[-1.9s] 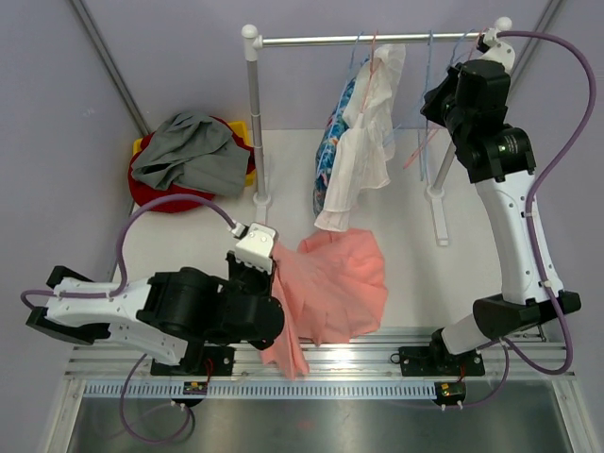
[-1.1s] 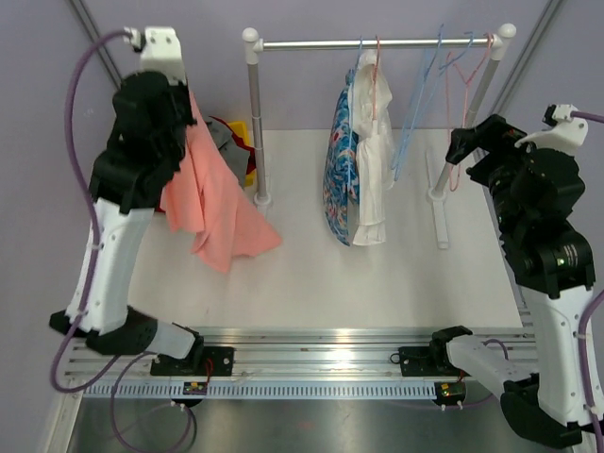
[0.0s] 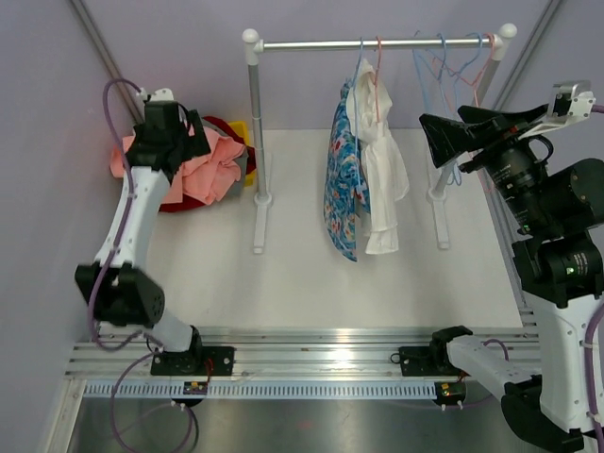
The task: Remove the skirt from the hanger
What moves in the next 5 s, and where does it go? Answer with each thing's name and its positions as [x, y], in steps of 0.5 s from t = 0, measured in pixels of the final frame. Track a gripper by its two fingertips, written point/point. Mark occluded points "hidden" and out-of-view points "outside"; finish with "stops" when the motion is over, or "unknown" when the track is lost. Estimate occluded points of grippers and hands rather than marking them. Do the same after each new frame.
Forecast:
white pleated skirt: [378, 157] [371, 144] [374, 157] [373, 152] [388, 150] [404, 171] [410, 178] [411, 177] [406, 190] [413, 215] [424, 225]
blue floral skirt: [344, 172] [339, 149] [340, 174] [337, 163] [345, 165] [351, 145] [348, 144] [349, 152] [348, 147] [349, 153] [351, 156]
pink wire hanger: [468, 99] [479, 104] [483, 104] [488, 104] [485, 104] [475, 104] [472, 104] stops
pink wire hanger: [377, 99] [374, 94] [375, 98] [376, 96] [399, 91] [426, 109] [437, 118] [443, 118] [440, 127] [444, 142] [446, 148]
blue wire hanger: [358, 110] [351, 104] [351, 110] [351, 105] [357, 106] [355, 102] [349, 100] [346, 103] [348, 103] [350, 106] [355, 110]
robot's left gripper: [166, 155]/[201, 145] [187, 236]/[222, 231] [189, 236]/[224, 231] [188, 235]/[223, 230] [192, 198]/[230, 195] [327, 162]/[366, 185] [401, 232]/[435, 261] [413, 261]/[414, 261] [394, 312]/[394, 312] [427, 331]/[427, 332] [444, 322]/[444, 322]
robot's right gripper: [422, 113]/[459, 106] [374, 83]/[403, 83] [362, 83]/[383, 84] [363, 89]/[364, 89] [384, 73]/[385, 73] [424, 103]/[425, 103] [432, 110]/[433, 110] [440, 103]/[441, 103] [430, 122]/[431, 123] [437, 128]/[438, 128] [441, 136]/[442, 136]

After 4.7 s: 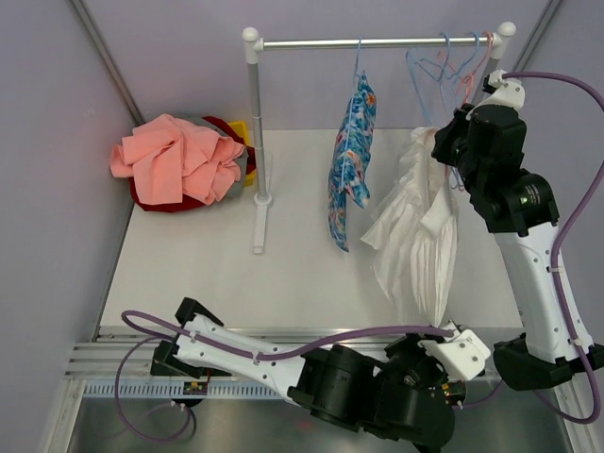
white pleated skirt: [417, 225] [427, 225] [442, 219] [409, 116] [401, 156] [402, 178] [411, 182] [407, 179] [409, 204] [399, 200] [400, 185]
blue floral skirt: [351, 158] [351, 156] [348, 162] [353, 156] [349, 151] [353, 150] [345, 144] [346, 153] [348, 148] [350, 152] [350, 159]
pink wire hanger: [470, 106] [470, 106] [470, 106] [453, 108] [460, 107] [470, 106] stops
pink wire hanger: [447, 146] [445, 149] [451, 118] [438, 72] [436, 111] [435, 128] [443, 132] [444, 130] [442, 139] [436, 132] [437, 128]
robot's left gripper: [433, 332]/[433, 332] [463, 319]/[463, 319] [457, 341]/[457, 341] [455, 450]/outside [383, 240]/[424, 280] [420, 232]/[458, 270] [418, 223]/[437, 237] [427, 230]/[429, 231] [451, 239]/[451, 239] [493, 353]/[493, 353] [409, 270]/[443, 312]
robot's right gripper: [441, 133]/[442, 133] [439, 136]/[440, 136] [441, 104]/[442, 104] [441, 53]/[442, 53] [445, 107]/[445, 108] [436, 110]/[437, 111] [443, 109]/[444, 109] [443, 110]/[444, 111] [436, 118]/[437, 118] [427, 114]/[427, 114] [431, 111]/[432, 112]

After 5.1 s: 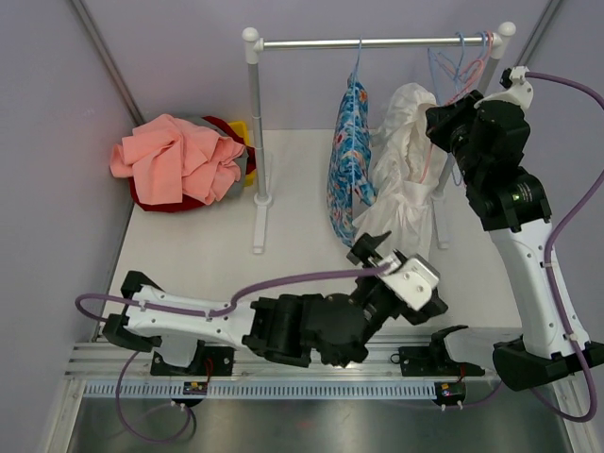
white pleated skirt: [402, 179] [408, 175] [409, 174] [412, 179] [419, 195] [390, 212] [365, 254] [352, 292] [342, 303] [292, 281] [214, 208]
blue floral skirt: [350, 160] [346, 154] [349, 151] [349, 149] [349, 149] [346, 151] [347, 148] [350, 150] [348, 147] [351, 149] [350, 156]
pink wire hanger: [438, 127] [444, 118] [444, 117] [445, 124] [444, 143] [435, 166] [425, 170] [410, 104] [401, 98] [402, 104] [410, 105]
blue wire hanger: [355, 110] [351, 108] [350, 107] [349, 105] [346, 102] [345, 102] [346, 102] [349, 103] [347, 100] [351, 105] [351, 108]
robot's left gripper: [393, 236]/[435, 274] [385, 210]/[426, 241] [416, 217]/[421, 221] [436, 250]/[436, 250] [447, 284]/[447, 284] [398, 248]/[398, 248] [386, 198]/[386, 198] [318, 283]/[318, 283] [288, 286]/[288, 286] [248, 243]/[248, 243] [165, 118]/[165, 118]
robot's right gripper: [431, 111]/[432, 112] [438, 99]/[439, 100] [438, 99]/[439, 99] [440, 98]/[441, 99] [442, 110]/[443, 110] [429, 132]/[430, 132] [430, 165]/[431, 165] [409, 84]/[410, 84] [397, 81]/[398, 81] [393, 91]/[416, 97] [410, 119]/[448, 130]

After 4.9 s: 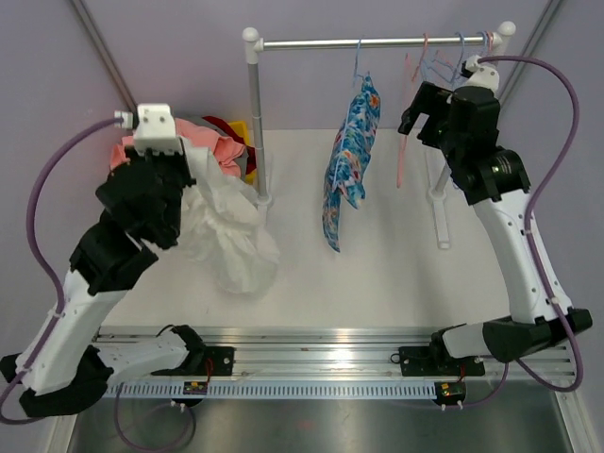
white pleated skirt: [222, 219] [175, 150] [189, 156] stops
blue floral skirt: [350, 157] [348, 152] [350, 158] [347, 157] [340, 155] [342, 157] [338, 158] [341, 147] [343, 204] [349, 201] [343, 201]
pink wire hanger: [474, 108] [469, 106] [466, 106] [474, 104] [475, 104] [481, 105] [482, 106] [481, 106] [476, 106] [475, 114] [483, 132]
pink wire hanger: [410, 106] [414, 104] [412, 102] [412, 102] [413, 102] [415, 105] [412, 104] [413, 104] [420, 106] [427, 114] [437, 132]
blue wire hanger: [351, 109] [352, 108] [354, 109] [354, 109] [344, 106] [342, 104] [340, 102] [344, 88] [362, 108] [382, 124] [396, 135]
white and silver clothes rack: [366, 121] [366, 121] [366, 121] [366, 121] [366, 121] [366, 121] [366, 121] [366, 121] [366, 122] [368, 127] [378, 140]
robot's left gripper: [175, 141]/[175, 141] [133, 42]/[134, 42] [160, 159]/[191, 150] [177, 211]/[213, 204] [194, 225]/[229, 221] [243, 192]/[277, 198] [247, 196]/[281, 203] [255, 199]/[288, 208] [294, 203]/[322, 219] [340, 214]/[367, 224] [325, 223]/[354, 228]
robot's right gripper: [405, 115]/[443, 126] [393, 145]/[426, 152] [387, 129]/[417, 119] [328, 110]/[356, 104] [344, 105]/[344, 105] [336, 102]/[356, 100] [316, 109]/[335, 109] [315, 108]/[315, 108] [344, 106]/[344, 106] [361, 118]/[361, 118] [378, 136]/[378, 136]

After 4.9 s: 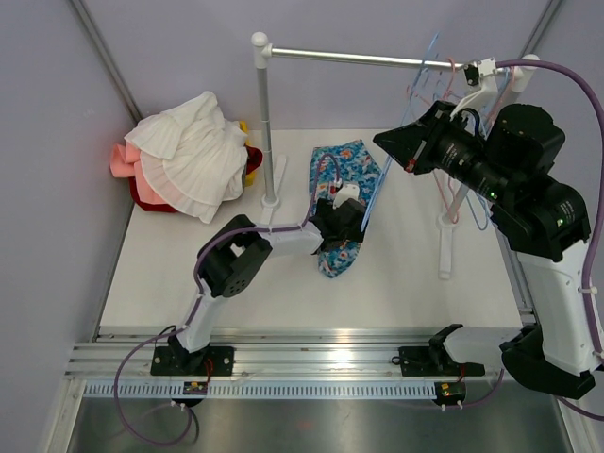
blue floral skirt: [343, 201] [342, 202] [318, 230] [209, 224] [192, 114] [167, 153] [168, 203] [165, 232] [162, 235] [161, 239] [160, 234]
pink wire hanger: [483, 132] [485, 134] [481, 128] [488, 106] [491, 107] stops
pink wire hanger: [438, 132] [432, 128] [435, 124] [451, 106] [455, 102] [452, 102] [453, 102] [453, 102] [447, 105] [444, 102] [442, 97]
blue wire hanger: [396, 135] [394, 136] [388, 132] [365, 113] [362, 102] [358, 103] [362, 109] [364, 109] [362, 109] [362, 109] [358, 106]
white and silver clothes rack: [378, 140] [378, 140] [378, 137] [382, 124] stops
robot's left gripper: [327, 223]/[355, 228] [332, 225]/[332, 225] [313, 227]/[314, 227] [205, 158]/[205, 158] [139, 62]/[140, 62] [149, 109]/[151, 109] [159, 144]/[189, 133] [126, 123]/[162, 108] [137, 249]/[168, 232] [144, 272]/[171, 253] [163, 254]/[164, 253]
robot's right gripper: [378, 136]/[378, 136] [373, 137]/[373, 137] [370, 136]/[370, 136] [343, 116]/[343, 116] [346, 97]/[346, 97] [339, 100]/[339, 100] [344, 114]/[346, 114] [331, 112]/[358, 124] [372, 117]/[399, 124] [387, 134]/[415, 139] [378, 140]/[406, 145]

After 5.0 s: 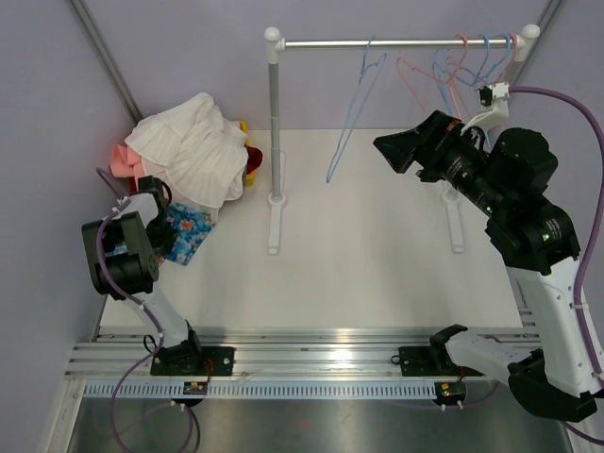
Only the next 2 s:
blue floral skirt: [160, 233] [175, 225] [179, 145] [170, 142] [168, 134]
robot's left gripper: [163, 253]/[164, 253] [161, 205]/[161, 205] [121, 64]/[121, 64] [158, 82]/[184, 67] [166, 119]/[199, 104]
robot's right gripper: [378, 140]/[406, 145] [379, 145]/[407, 150] [377, 150]/[406, 154] [368, 161]/[398, 165] [383, 176]/[410, 175]

